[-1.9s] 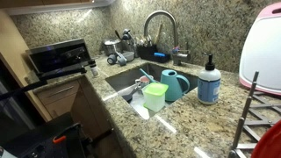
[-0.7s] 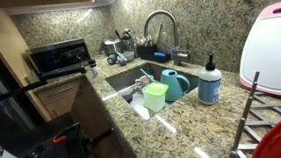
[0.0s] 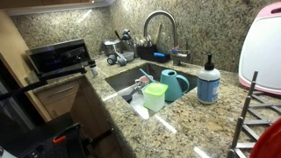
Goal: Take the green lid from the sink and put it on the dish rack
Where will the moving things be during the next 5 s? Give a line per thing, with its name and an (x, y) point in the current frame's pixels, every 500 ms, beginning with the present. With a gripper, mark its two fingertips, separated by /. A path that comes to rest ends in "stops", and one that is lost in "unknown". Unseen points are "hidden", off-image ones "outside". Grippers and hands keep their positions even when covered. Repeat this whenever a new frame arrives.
gripper: outside outside outside (123, 2)/outside (151, 33)/(113, 27) (170, 39)/(137, 37) (168, 58)/(141, 58) (166, 67)/(140, 66) (167, 72)/(140, 70) (174, 92)/(148, 91) (169, 99)/(145, 99)

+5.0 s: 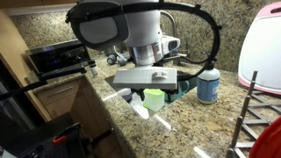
gripper: (169, 99)/(145, 99) (148, 93)/(128, 91) (144, 83)/(126, 79) (143, 84)/(124, 80) (145, 82)/(127, 75) (153, 79)/(136, 73) (164, 80)/(146, 72) (168, 87)/(151, 79) (168, 93)/(152, 83) (168, 94)/(152, 84) (168, 100)/(152, 88)

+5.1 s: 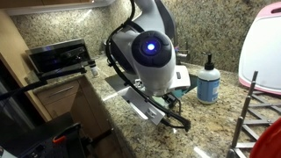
gripper: (168, 100)/(153, 88) (167, 98)/(151, 87) (157, 95)/(143, 85) (157, 95)/(143, 85) (159, 95)/(145, 85) (162, 94)/(148, 83) (162, 94)/(149, 83) (161, 94)/(151, 86) (157, 92)/(154, 90) (155, 92)/(155, 92) (156, 94)/(151, 89)

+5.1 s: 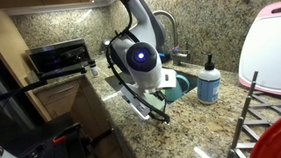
green lid: (155, 89) (155, 89) (155, 89) (155, 89) (156, 88) (157, 88) (156, 87) (156, 88) (157, 89) (158, 94) (156, 99)
translucent plastic container: (155, 98) (155, 98) (155, 98) (155, 98) (155, 97) (155, 97) (155, 97) (156, 97) (157, 97) (160, 97) (161, 97)
gripper: (156, 94)/(150, 89) (159, 97)/(147, 86) (161, 94)/(148, 84) (162, 93)/(149, 82) (160, 91)/(151, 84) (156, 88)/(155, 88) (155, 89)/(151, 86) (156, 92)/(144, 84) (154, 93)/(142, 84) (149, 91)/(136, 82) (148, 85)/(133, 77)

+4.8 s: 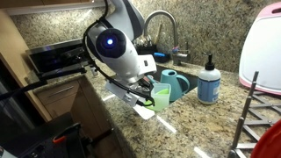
gripper: (147, 87)/(133, 79) (150, 82)/(135, 74) (158, 73)/(142, 66) (165, 75)/(150, 67) (163, 80)/(149, 71) (159, 89)/(146, 79) (162, 89)/(148, 80) (157, 91)/(144, 83) stops

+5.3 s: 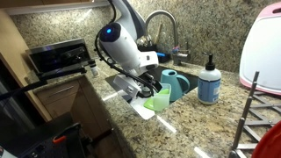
gripper: (158, 90)/(145, 83) (158, 89)/(146, 81) (157, 92)/(145, 83) (154, 89)/(143, 81) (154, 78)/(143, 70) (166, 69)/(155, 62) (170, 78)/(159, 70) (171, 84)/(160, 76) (170, 88)/(160, 79) (167, 90)/(158, 81) (168, 92)/(159, 83)

